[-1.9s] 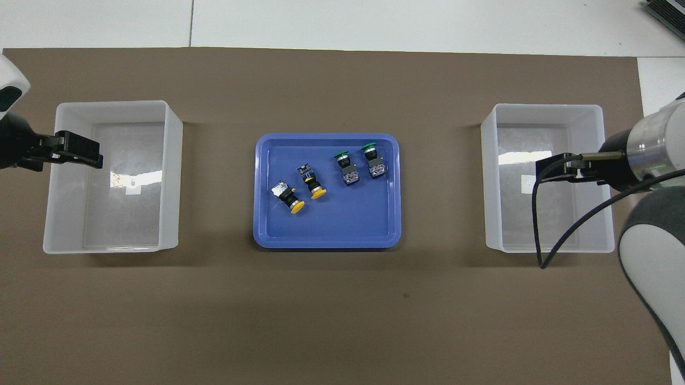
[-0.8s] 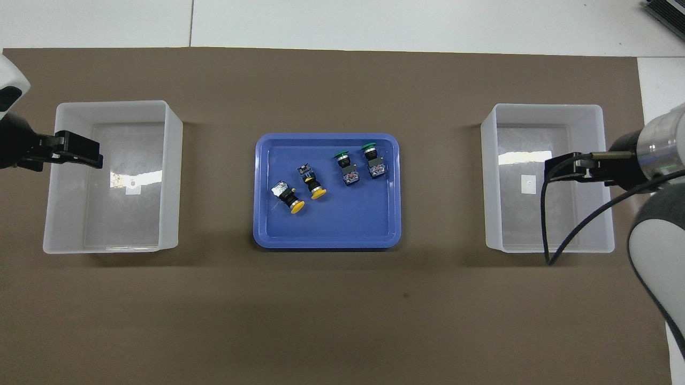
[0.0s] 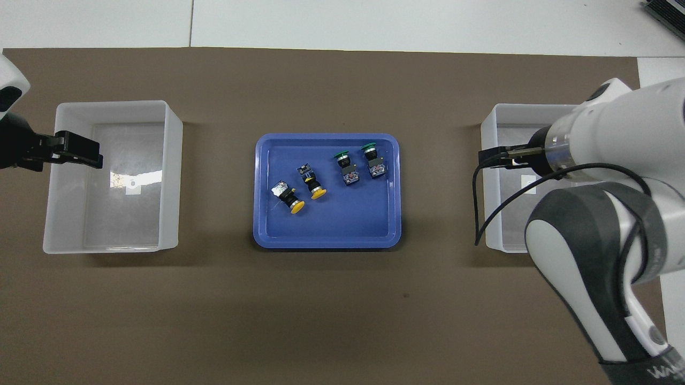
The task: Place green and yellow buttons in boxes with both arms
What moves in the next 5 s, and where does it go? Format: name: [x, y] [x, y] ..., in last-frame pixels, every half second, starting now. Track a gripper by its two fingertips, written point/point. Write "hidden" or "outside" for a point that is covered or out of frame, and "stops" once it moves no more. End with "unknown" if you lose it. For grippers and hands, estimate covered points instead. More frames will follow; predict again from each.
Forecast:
green push button: [374, 160] [374, 160] [374, 160] [374, 160] [374, 160] [374, 160] [374, 160] [434, 137] [496, 129] [544, 139] [545, 146]
robot's left gripper: [96, 161]/[39, 164] [96, 161]/[39, 164] [96, 161]/[39, 164] [96, 161]/[39, 164] [96, 161]/[39, 164] [96, 161]/[39, 164] [96, 161]/[39, 164] [96, 161]/[39, 164] [96, 161]/[39, 164] [103, 162]/[46, 164] [110, 162]/[53, 163]
robot's right gripper: [536, 160]/[487, 162] [459, 149]/[417, 154] [408, 148]/[371, 156] [389, 149]/[362, 156] [387, 147]/[365, 153] [383, 151]/[363, 156] [379, 154]/[365, 158] [417, 135]/[401, 137] [511, 125]/[493, 124] [556, 139]/[539, 137] [550, 144]/[535, 142]

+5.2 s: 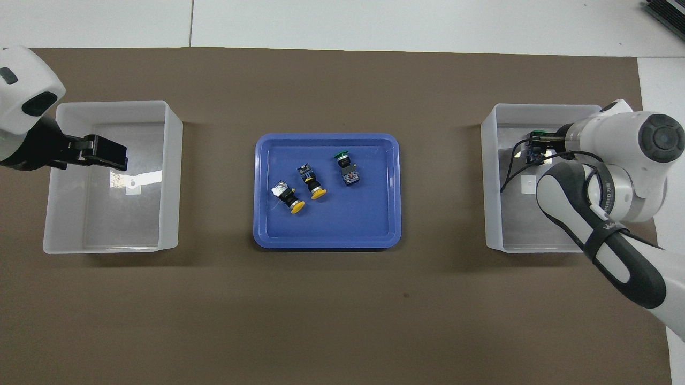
green push button: [347, 168] [347, 168] [347, 168] [347, 168] [347, 168] [347, 168] [347, 167] [363, 157] [428, 138] [508, 135] [532, 140]
yellow push button: [288, 198] [288, 198] [288, 198] [288, 198] [288, 198] [288, 198] [288, 198] [286, 196] [268, 181] [208, 157] [145, 154]
robot's left gripper: [120, 163]/[63, 162] [185, 158]/[132, 162] [248, 172]/[202, 185] [268, 172]/[229, 190] [287, 177]/[256, 201] [293, 175]/[265, 199] [297, 184]/[277, 202] [295, 187]/[282, 199] [281, 170]/[266, 182] [221, 144]/[202, 156] [144, 144]/[122, 150]
robot's right gripper: [549, 144]/[530, 142] [570, 135]/[530, 132] [513, 128]/[470, 134] [433, 131]/[394, 145] [387, 144]/[352, 160] [365, 156]/[331, 172] [362, 166]/[339, 177] [367, 158]/[352, 164] [430, 143]/[413, 145] [525, 138]/[506, 136] [544, 150]/[526, 148]

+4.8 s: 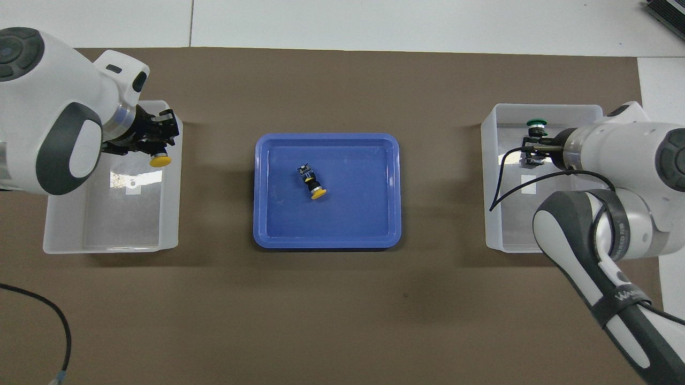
green push button: [535, 140] [527, 139] [520, 143] stops
yellow push button: [156, 148] [130, 163] [144, 178] [145, 179] [144, 179] [144, 179] hidden hidden [144, 179] stops
robot's left gripper: [169, 140]/[148, 148] [137, 155]/[117, 159] [159, 175]/[141, 178] [156, 169]/[127, 174] [138, 153]/[102, 158] [191, 146]/[156, 158] [257, 151]/[231, 170] [303, 163]/[281, 182] [319, 168]/[298, 187] [323, 171]/[301, 189] [322, 175]/[306, 189]
robot's right gripper: [544, 147]/[526, 145] [534, 146]/[518, 144] [530, 147]/[513, 146] [555, 143]/[520, 141] [573, 156]/[527, 151] [595, 151]/[542, 144] [611, 158]/[554, 151] [599, 167]/[543, 161] [601, 176]/[545, 172] stops

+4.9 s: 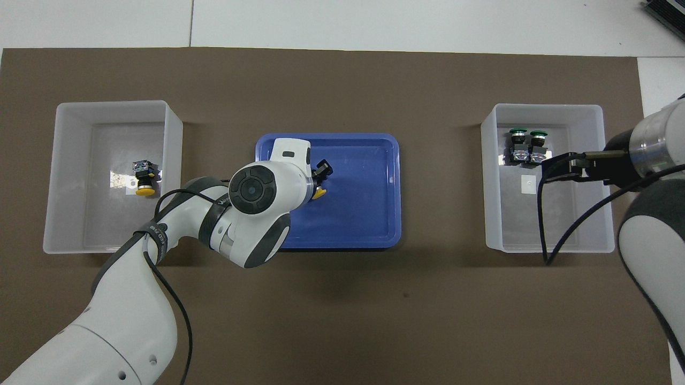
yellow push button: [311, 182] [312, 182] [305, 178] [246, 157] [186, 140] [119, 140] [84, 161] [103, 181] [114, 187] stops
robot's left gripper: [323, 174]/[304, 190] [319, 178]/[309, 186] [312, 174]/[301, 182] [264, 143]/[252, 151] [195, 139]/[181, 144] [127, 142]/[112, 145] [91, 166]/[76, 167] [112, 186]/[98, 187] [119, 187]/[91, 188] [105, 168]/[75, 169] [122, 159]/[87, 162]

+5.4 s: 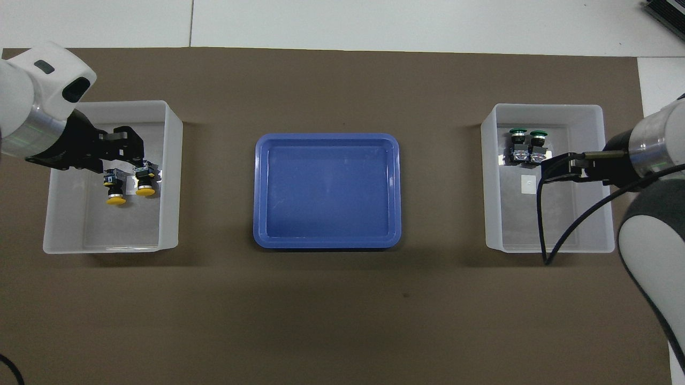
robot's left gripper: [138, 160]/[100, 166] [202, 174]/[164, 181] [135, 159]/[92, 172] [80, 154]/[35, 159] [89, 154]/[35, 154] [99, 161]/[37, 160] [80, 165]/[17, 167] [73, 165]/[10, 169] [68, 160]/[4, 164] [76, 170]/[14, 173] [70, 170]/[7, 173]

